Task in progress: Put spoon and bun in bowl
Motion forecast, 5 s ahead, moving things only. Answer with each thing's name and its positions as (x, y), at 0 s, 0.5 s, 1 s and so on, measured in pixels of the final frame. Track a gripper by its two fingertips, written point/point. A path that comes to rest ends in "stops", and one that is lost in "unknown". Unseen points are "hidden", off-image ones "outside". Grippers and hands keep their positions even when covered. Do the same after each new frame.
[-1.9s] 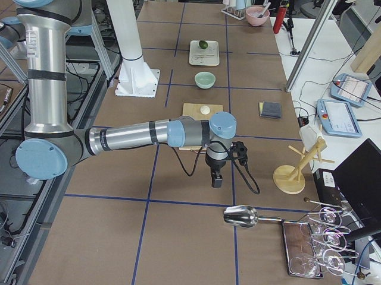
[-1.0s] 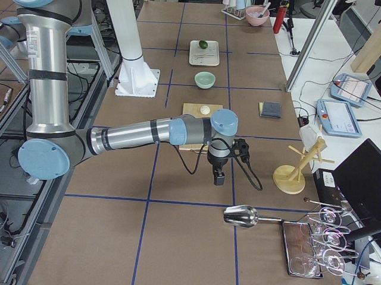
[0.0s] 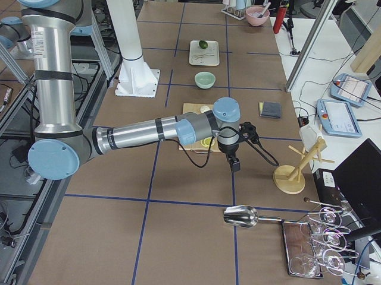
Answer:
robot's left gripper: outside/(228, 1) (231, 10)/(227, 14) (219, 27)/(217, 31) (213, 41)/(213, 45) (211, 49)/(212, 54) (208, 53)/(209, 57) stops

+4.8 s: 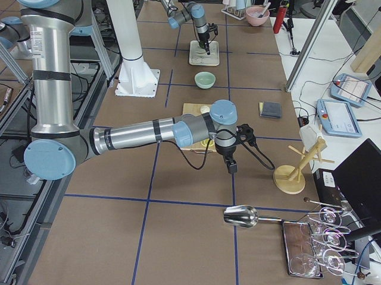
white spoon: (204, 54) (206, 63) (208, 70) (210, 75) (211, 78) (211, 78) (211, 78) hidden hidden hidden hidden
robot's left gripper: (208, 54)/(208, 55) (211, 60)/(212, 61) (210, 72)/(211, 73) (207, 73)/(210, 76) (206, 58)/(208, 65) (218, 34)/(215, 41) (228, 8)/(223, 15) outside outside outside outside
robot's right gripper: (223, 154)/(231, 171) (223, 154)/(231, 171) (223, 153)/(231, 171) (225, 151)/(232, 169) (226, 148)/(234, 165) (227, 137)/(237, 152) (229, 112)/(237, 127) (221, 84)/(226, 97) (210, 87)/(214, 98) (206, 93)/(210, 103) (206, 101)/(210, 110)

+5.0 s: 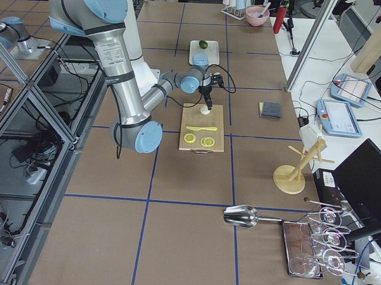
white bun: (205, 110) (205, 102) (205, 94) (204, 86) (201, 79) (202, 81) hidden hidden hidden hidden (202, 81)
robot's right gripper: (206, 101)/(210, 110) (207, 106)/(209, 111) (208, 103)/(208, 104) (206, 81)/(206, 82) (203, 73)/(204, 75) (207, 66)/(208, 75) (224, 79)/(228, 89) (237, 109)/(246, 121) (229, 144)/(236, 159) (208, 161)/(213, 179) (204, 163)/(207, 181)

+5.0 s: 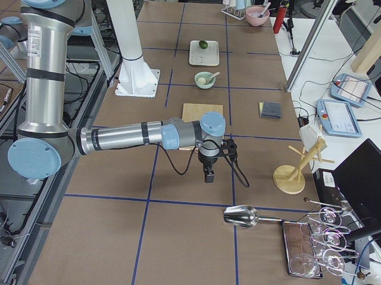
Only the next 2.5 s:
robot's right gripper: (204, 162)/(207, 181) (203, 168)/(207, 188) (204, 169)/(209, 189) stops

